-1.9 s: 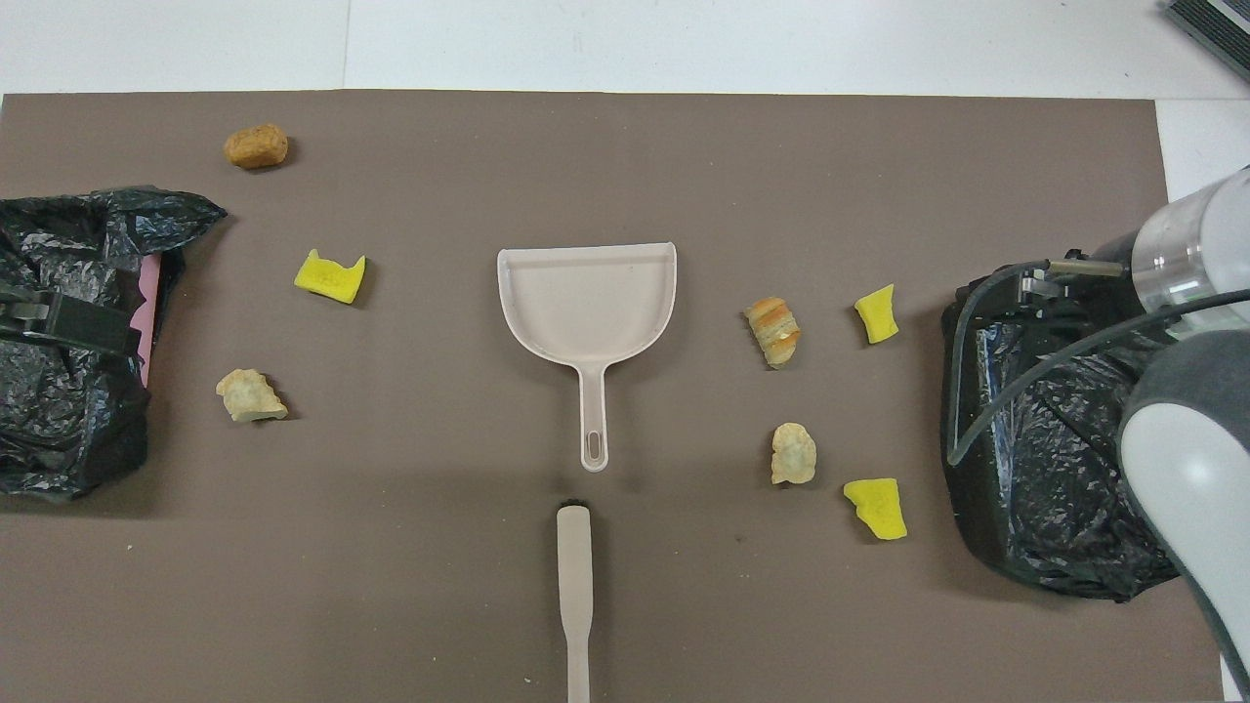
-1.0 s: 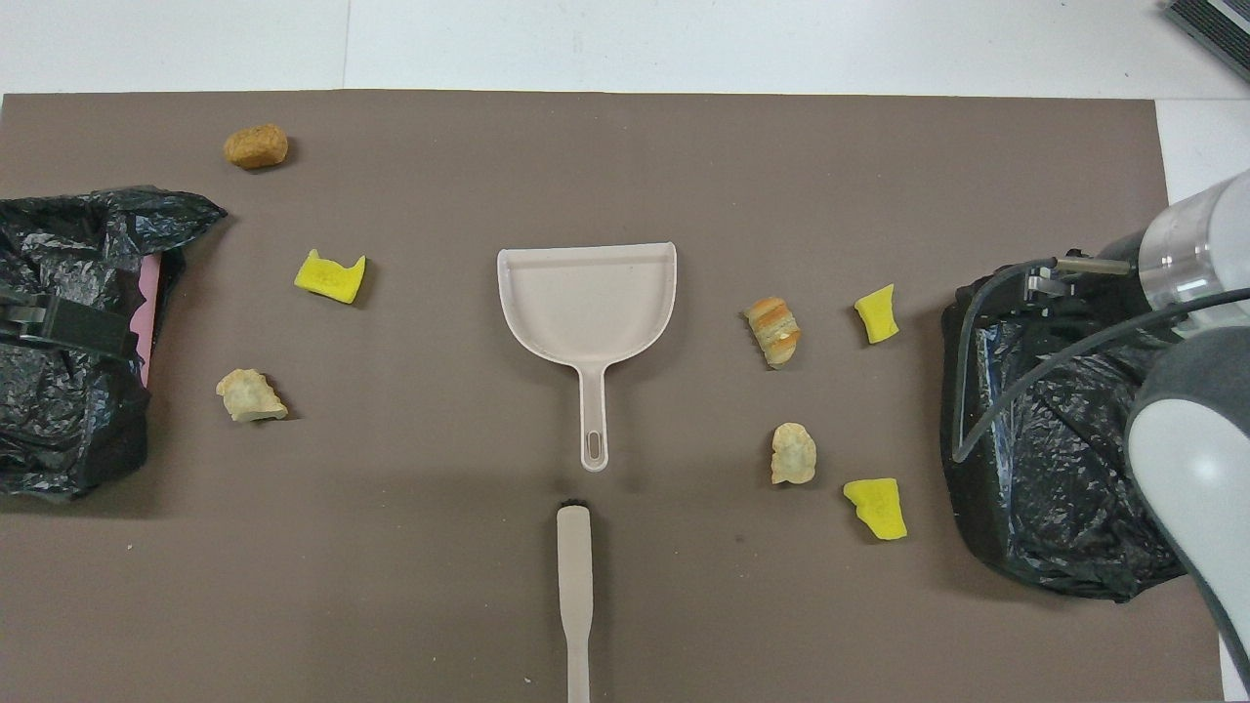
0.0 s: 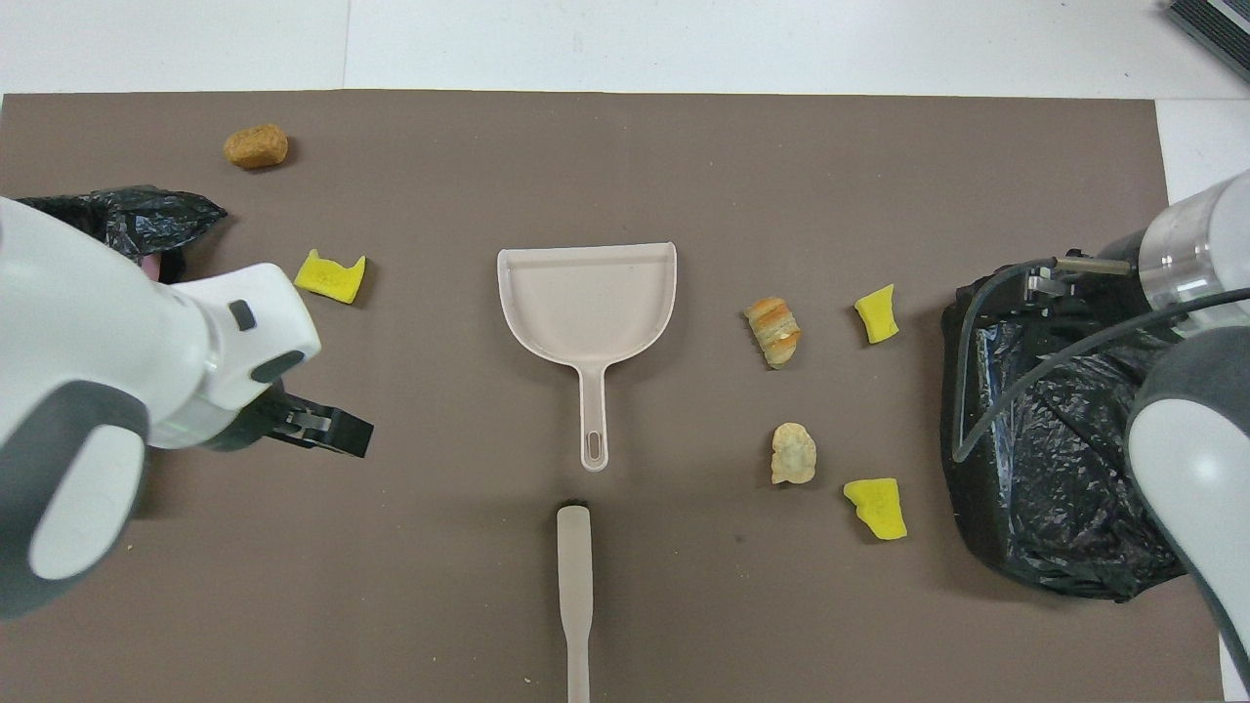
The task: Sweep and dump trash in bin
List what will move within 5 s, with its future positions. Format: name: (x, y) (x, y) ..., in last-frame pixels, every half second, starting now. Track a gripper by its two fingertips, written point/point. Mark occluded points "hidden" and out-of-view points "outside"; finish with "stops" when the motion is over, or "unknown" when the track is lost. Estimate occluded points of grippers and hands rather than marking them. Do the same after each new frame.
beige hand brush: (574, 613) (574, 613) (574, 613) (574, 613) (576, 615) (506, 548) (407, 493) (285, 474) (212, 460) (290, 438) (312, 393)
croissant piece: hidden (250, 396) (250, 396) (250, 396) (250, 396) (250, 396) (249, 397) (245, 398) (268, 393) (345, 384) (389, 382)
robot's left gripper: (354, 441)/(263, 420) (500, 545)/(416, 525) (577, 613)/(501, 596) (606, 652)/(532, 638) (585, 651)/(561, 647) (528, 576)/(507, 578) (426, 498)/(405, 504) (297, 463)/(277, 476) (221, 481)/(199, 491) (278, 458)/(258, 460) (344, 441)/(323, 439)
robot's right gripper: (1088, 330)/(983, 315) (1088, 330)/(983, 315) (1088, 330)/(983, 315) (1075, 328)/(971, 315) (924, 304)/(831, 295) (815, 303)/(731, 301) (685, 359)/(606, 358) (626, 391)/(553, 389) (617, 398)/(578, 396) (609, 391)/(585, 394) (657, 362)/(636, 376)

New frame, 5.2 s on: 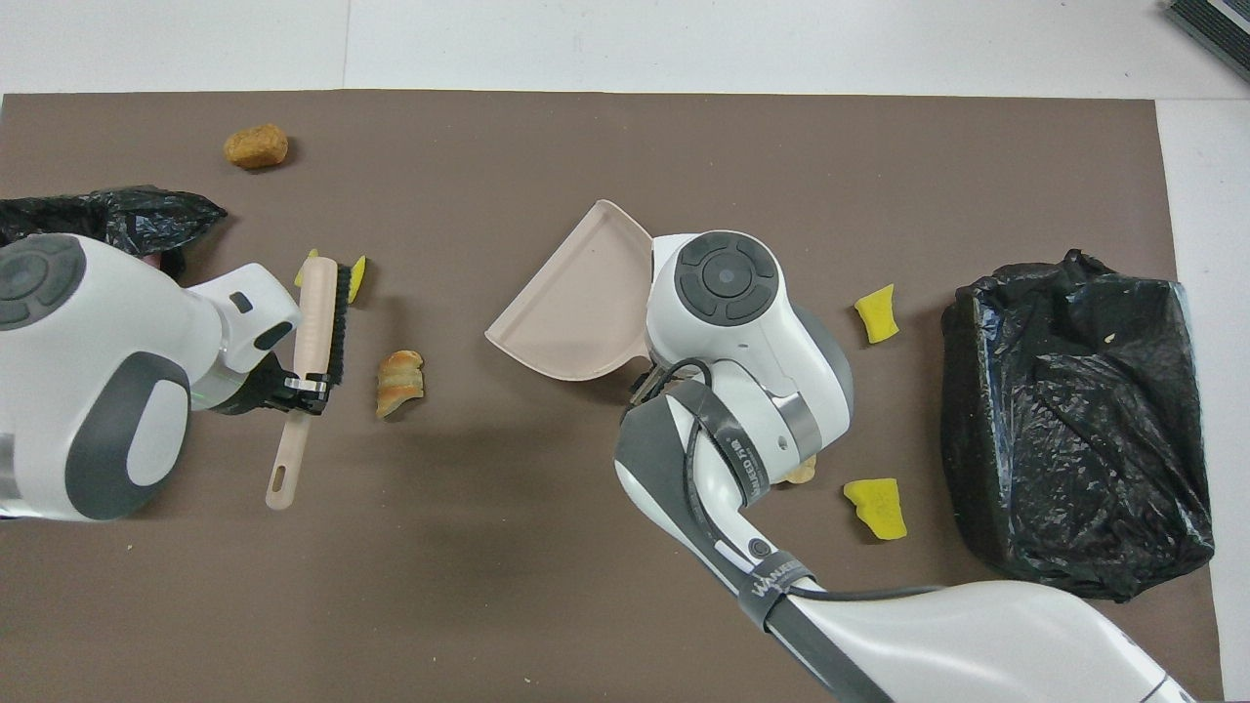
beige dustpan: (596, 312) (625, 334) (625, 346) stops
beige hand brush: (309, 371) (225, 265) (175, 191) (179, 155) (206, 159) (237, 195) (295, 268) (334, 309) (301, 260) (259, 186) (267, 174)
brown nugget: (256, 146) (256, 146) (256, 146) (256, 146) (258, 148) (277, 170) (317, 192) (339, 179) stops
yellow sponge scrap: (330, 275) (330, 275) (330, 275) (330, 275) (330, 275) (330, 275) (358, 294) (404, 323) stops
robot's left gripper: (317, 405)/(296, 404) (236, 303)/(214, 302) (178, 222)/(156, 220) (169, 177)/(147, 170) (198, 187)/(177, 179) (230, 217)/(211, 208) (290, 306)/(273, 297) (326, 359)/(310, 349) (299, 295)/(280, 286) (247, 218)/(227, 209) (257, 203)/(238, 194)
robot's right gripper: (679, 354)/(662, 372) (716, 338)/(710, 361) stops

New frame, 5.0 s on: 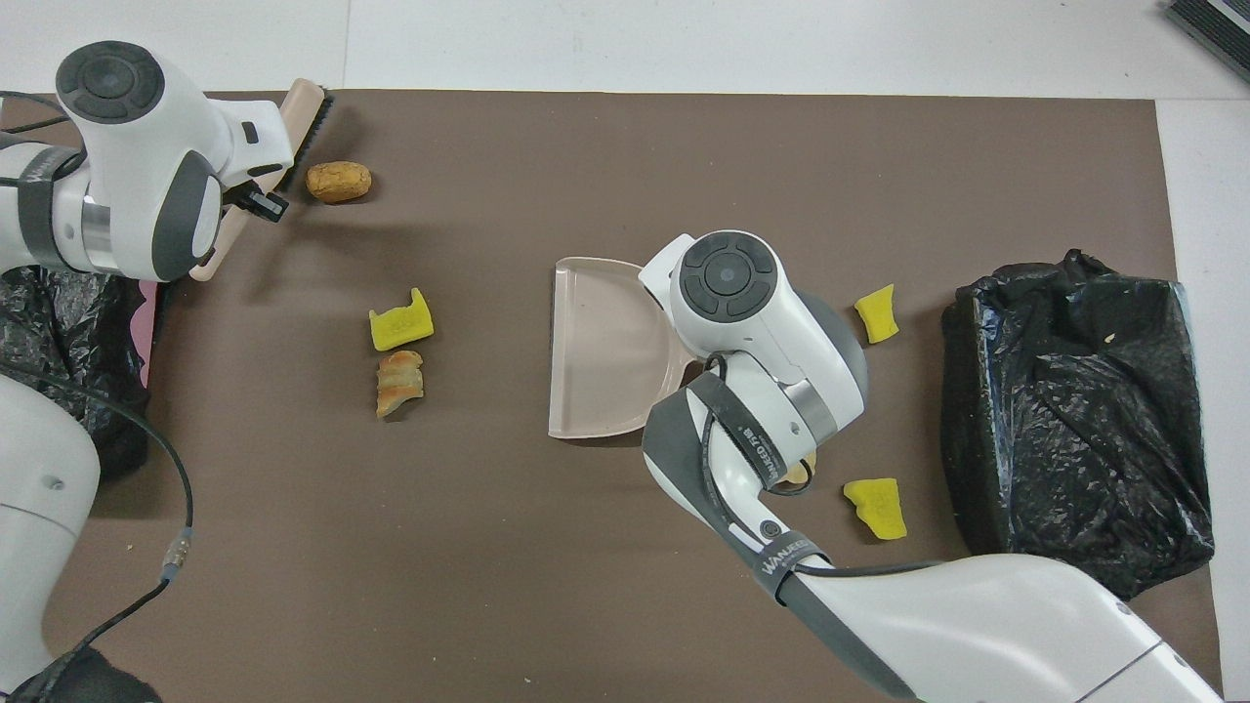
beige hand brush: (268, 174) (293, 222) (320, 293) (360, 363) (345, 391) (320, 425) (347, 435) (432, 416) (563, 418) (567, 395) (431, 325)
brown nugget: (338, 182) (361, 201) (400, 264) (442, 326) (443, 328) (443, 328) (446, 325) (478, 294) (497, 289) stops
yellow sponge scrap: (402, 322) (402, 322) (413, 339) (431, 368) (432, 369) (432, 369) (437, 366) (499, 327) (589, 293) (606, 289) (591, 296)
croissant piece: (398, 383) (398, 383) (397, 390) (395, 404) (394, 404) (394, 404) (401, 402) (484, 378) (621, 339) (636, 334) (637, 334)
robot's left gripper: (256, 205)/(238, 195) (282, 251)/(266, 239) (302, 337)/(288, 324) (349, 393)/(334, 381) (350, 411)/(330, 406) (319, 455)/(298, 456) (359, 459)/(339, 462) (442, 438)/(423, 440) (574, 441)/(555, 441) (580, 422)/(561, 422) (437, 351)/(417, 352)

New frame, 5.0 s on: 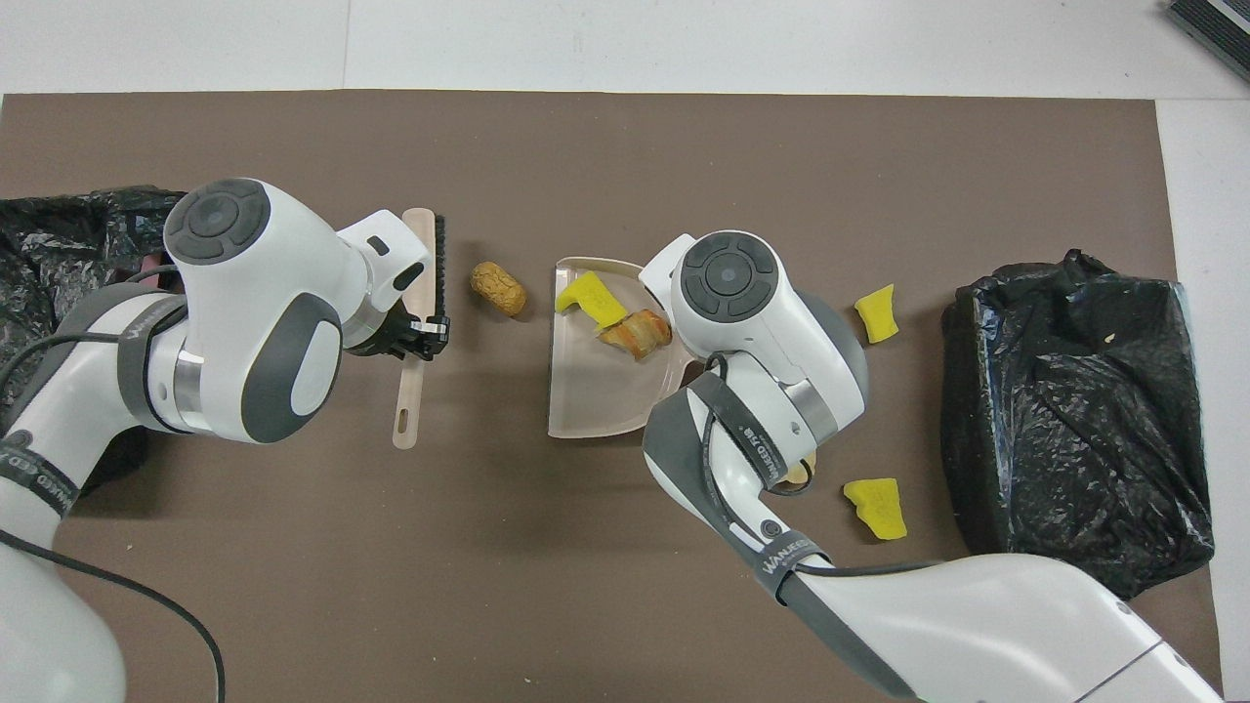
beige dustpan: (625, 348) (625, 348) (625, 348) (625, 348) (636, 344) (734, 310) (837, 279) (969, 308) (1070, 374) (1121, 414) (1139, 427)
beige hand brush: (418, 318) (431, 332) (537, 387) (501, 367) (459, 381) (494, 471) (526, 552) stops
brown nugget: (498, 289) (498, 289) (597, 385) (602, 382) (610, 376) (706, 346) (805, 319) (938, 351) (1041, 415) (1093, 453) (1078, 472)
yellow sponge scrap: (590, 297) (590, 297) (622, 305) (624, 307) (634, 303) (731, 267) (833, 235) (962, 261) (1057, 323) (1106, 362) (1095, 373)
croissant piece: (637, 334) (637, 334) (640, 339) (641, 341) (651, 338) (747, 305) (846, 276) (977, 302) (1074, 362) (1128, 399) (1115, 416)
robot's left gripper: (429, 349)/(409, 349) (429, 362)/(412, 358) (535, 417)/(518, 410) (508, 398)/(490, 395) (465, 402)/(446, 404) (509, 496)/(489, 499) (544, 575)/(524, 578) (531, 509)/(474, 521) (452, 358)/(379, 373) (319, 300)/(242, 307) (216, 286)/(125, 292)
robot's right gripper: (720, 336)/(719, 360) (720, 336)/(719, 360) (721, 337)/(720, 360) (721, 337)/(720, 360) (722, 336)/(721, 359) (794, 294)/(792, 319) (953, 271)/(952, 298) (1090, 289)/(1090, 317) (1214, 365)/(1218, 394) outside outside

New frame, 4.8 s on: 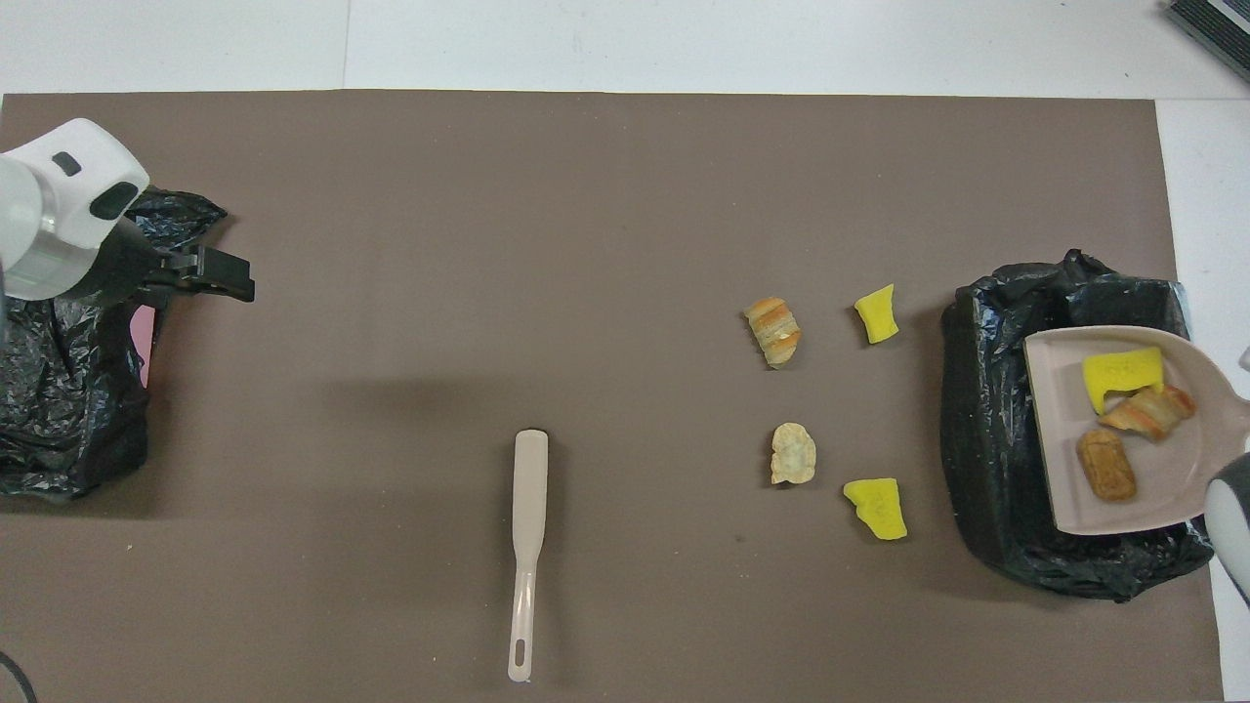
beige dustpan: (1139, 428) (1141, 426) (1179, 424) (1190, 411) (1193, 402) (1174, 374) (1024, 309) (838, 244) (727, 220) (675, 239) (624, 254)
brown nugget: (1105, 465) (1024, 486) (1027, 488) (1027, 488) (1027, 488) (1027, 488) hidden (1027, 488) stops
yellow sponge scrap: (1121, 373) (1044, 373) (1033, 360) (1032, 356) (1057, 357) (1057, 357) (1060, 357) hidden (1060, 357) stops
croissant piece: (1148, 412) (1050, 424) (1047, 429) (1047, 430) (1047, 430) (1047, 430) hidden hidden (1047, 430) stops
robot's left gripper: (244, 288)/(159, 294) (170, 297)/(68, 300) (155, 319)/(48, 317) (142, 319)/(34, 318) (144, 319)/(36, 318) (153, 314)/(45, 309) (142, 313)/(34, 309) stops
robot's right gripper: outside outside outside outside outside outside (1199, 293)/(1193, 326) (956, 288)/(937, 313) (790, 311)/(763, 321) (722, 333)/(694, 337) (649, 357)/(623, 357)

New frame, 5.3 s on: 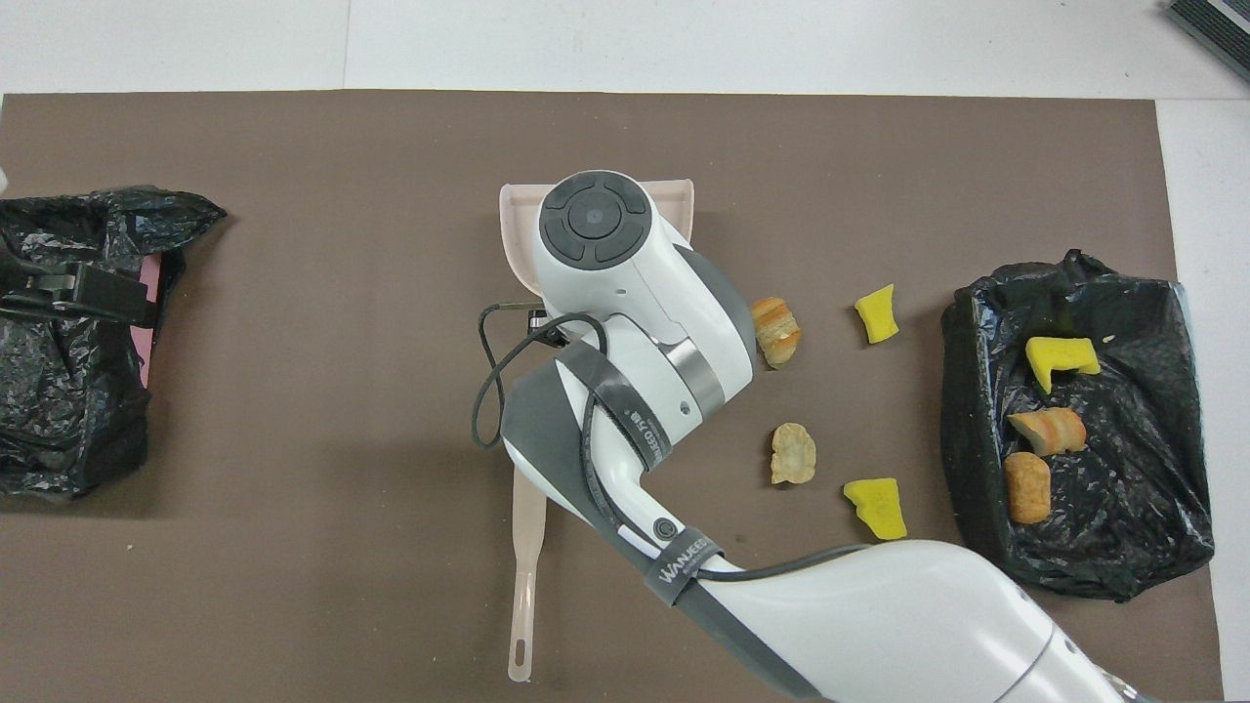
beige dustpan: (598, 262) (542, 262) (522, 275) (520, 279) (520, 279) (520, 279) (520, 279) (520, 279) (522, 279) (510, 254) (498, 232)
beige hand brush: (527, 545) (527, 545) (527, 545) (527, 545) (527, 545) (527, 545) (527, 545) (527, 545) (524, 545) (636, 546) (730, 547)
robot's left gripper: (142, 313)/(34, 309) (142, 313)/(34, 309) (142, 313)/(34, 309) (142, 309)/(34, 305) (214, 294)/(113, 284) (369, 277)/(283, 267) (508, 317)/(431, 313) (547, 366)/(474, 366) (534, 375)/(503, 375) (519, 357)/(494, 356) (448, 358)/(423, 349)
robot's right gripper: (613, 345)/(587, 344) (557, 338)/(532, 338) (539, 351)/(515, 351) (534, 352)/(499, 352) (529, 467)/(466, 469) (546, 599)/(484, 600) (562, 621)/(513, 621) (545, 620)/(518, 620) (539, 619)/(518, 621) (607, 642)/(584, 642) (786, 636)/(762, 631)

